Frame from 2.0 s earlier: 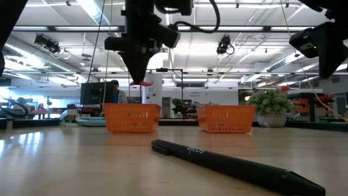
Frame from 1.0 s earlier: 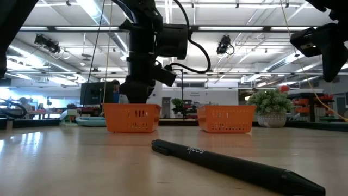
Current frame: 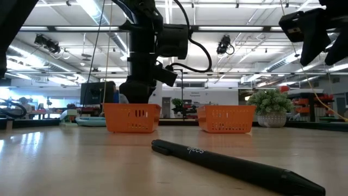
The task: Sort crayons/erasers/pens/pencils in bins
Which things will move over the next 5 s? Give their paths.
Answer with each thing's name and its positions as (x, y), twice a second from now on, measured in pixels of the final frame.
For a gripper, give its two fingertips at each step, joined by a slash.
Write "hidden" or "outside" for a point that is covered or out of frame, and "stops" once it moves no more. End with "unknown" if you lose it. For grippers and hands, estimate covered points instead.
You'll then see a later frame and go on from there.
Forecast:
robot's left gripper: (143, 113)/(140, 119) (144, 95)/(141, 100) (173, 51)/(175, 53) (196, 59)/(198, 61) (166, 23)/(168, 22) (150, 14)/(151, 12) outside outside outside outside outside
robot's right gripper: (328, 64)/(304, 65) (328, 64)/(304, 65) (319, 67)/(300, 69) (281, 86)/(272, 82) (257, 68)/(252, 67) (243, 54)/(236, 57) (187, 52)/(183, 54) (195, 74)/(186, 78) (198, 111)/(189, 111) (193, 43)/(181, 51) (184, 99)/(179, 100)

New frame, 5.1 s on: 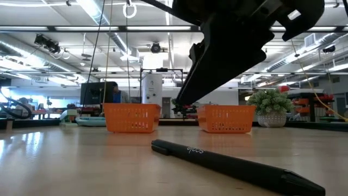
black pen: (237, 168) (232, 163) (226, 158) (225, 153) (239, 149) (254, 146) (278, 135) (323, 92) hidden hidden hidden
robot's right gripper: (185, 100)/(180, 102) (187, 86)/(186, 95) (166, 148)/(172, 148) (193, 161)/(194, 154) (217, 149)/(215, 146) (255, 161)/(251, 157) (274, 138)/(271, 136) (345, 77)/(338, 77) outside outside outside

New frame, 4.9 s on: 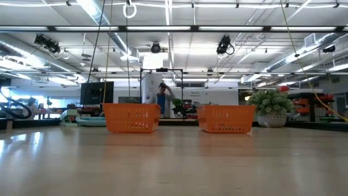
robot's left gripper: outside outside outside outside outside outside outside outside (142, 6)/(143, 6) (150, 26)/(150, 25) (120, 27)/(120, 27)
robot's right gripper: outside outside outside outside outside outside (327, 78)/(316, 74) (302, 99)/(291, 95) (277, 91)/(267, 91) (265, 68)/(262, 69) (268, 66)/(266, 66)

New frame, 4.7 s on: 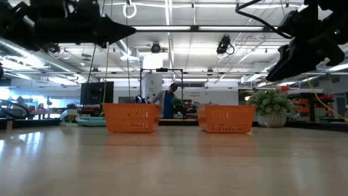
robot's left gripper: (135, 29)/(135, 29) (119, 36)/(119, 36) (118, 33)/(118, 33) (119, 35)/(118, 35) (111, 37)/(111, 37) (102, 23)/(102, 23) (91, 29)/(91, 28) (92, 34)/(92, 33) (93, 40)/(92, 39) stops
robot's right gripper: (269, 79)/(266, 78) (265, 59)/(264, 60) (263, 65)/(262, 65) (259, 68)/(259, 68) (264, 66)/(264, 67) (266, 54)/(266, 55) (271, 54)/(270, 55) (274, 50)/(274, 51) (274, 54)/(273, 55) stops

